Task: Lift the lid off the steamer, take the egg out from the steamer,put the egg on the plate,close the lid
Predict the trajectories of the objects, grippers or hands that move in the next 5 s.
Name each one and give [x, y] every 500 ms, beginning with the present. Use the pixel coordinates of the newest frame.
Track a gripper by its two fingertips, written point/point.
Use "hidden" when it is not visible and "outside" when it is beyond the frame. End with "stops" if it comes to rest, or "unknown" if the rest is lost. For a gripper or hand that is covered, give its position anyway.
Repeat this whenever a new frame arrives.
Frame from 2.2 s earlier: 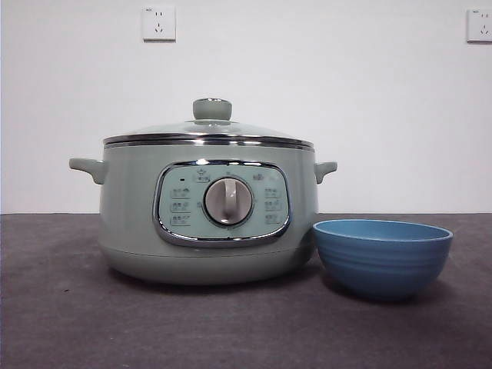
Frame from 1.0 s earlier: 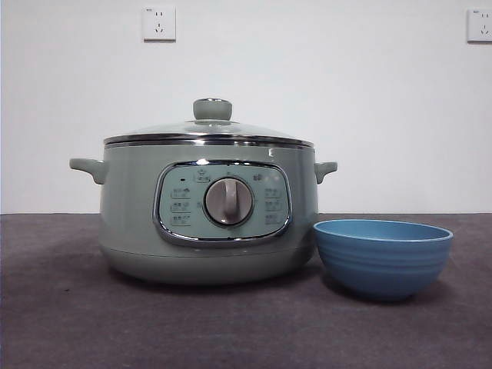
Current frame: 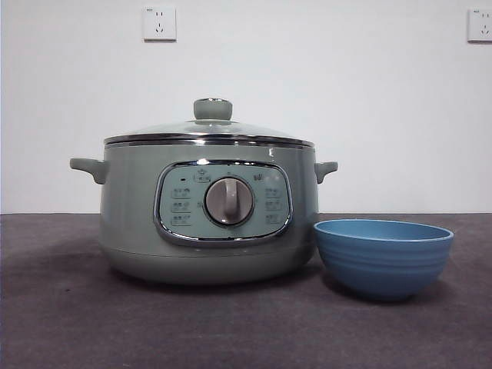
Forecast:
glass steamer lid with green knob: [209, 130] [209, 130] [209, 130] [209, 130] [209, 130] [197, 100] hidden hidden hidden hidden hidden
left gripper: outside outside [175, 83]/[222, 58] [196, 115]/[242, 107] [197, 118]/[235, 118] [183, 81]/[223, 80] outside outside outside outside outside
right gripper: outside outside outside outside outside outside [388, 0]/[399, 19] [302, 74]/[336, 90] [194, 166]/[257, 179] [183, 200]/[238, 210] [175, 204]/[214, 214]

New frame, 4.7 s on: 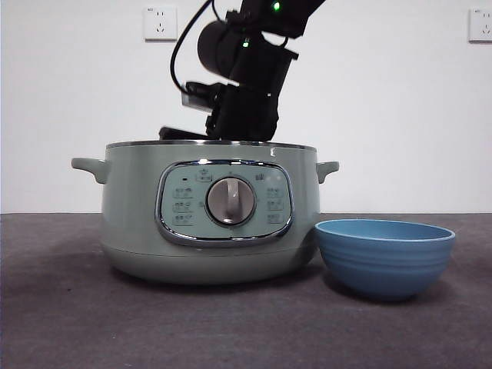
glass steamer lid with green knob: hidden hidden hidden hidden hidden hidden [98, 13] [173, 75] [200, 113] [210, 127] [210, 129]
brown egg: hidden hidden [324, 15] [357, 147] [377, 225] hidden hidden hidden hidden hidden hidden
left gripper: outside outside outside outside outside outside outside [176, 62]/[218, 62] [189, 94]/[229, 94] [198, 113]/[237, 114] [196, 117]/[239, 117]
right gripper: [184, 212]/[227, 220] [172, 196]/[209, 207] [294, 19]/[330, 34] [326, 156]/[363, 165] [347, 251]/[385, 257] [349, 253]/[394, 260] [345, 178]/[390, 187] outside outside outside outside

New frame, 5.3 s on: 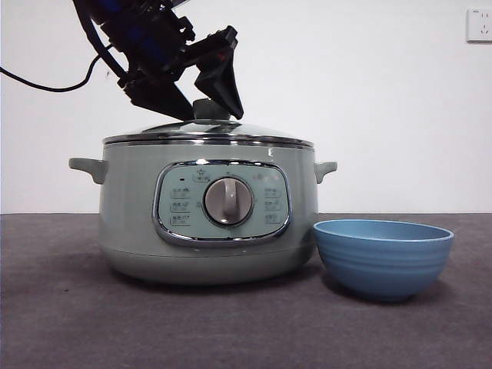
left gripper: [194, 118]/[240, 118] [154, 18]/[181, 0] outside outside outside outside outside outside outside outside outside

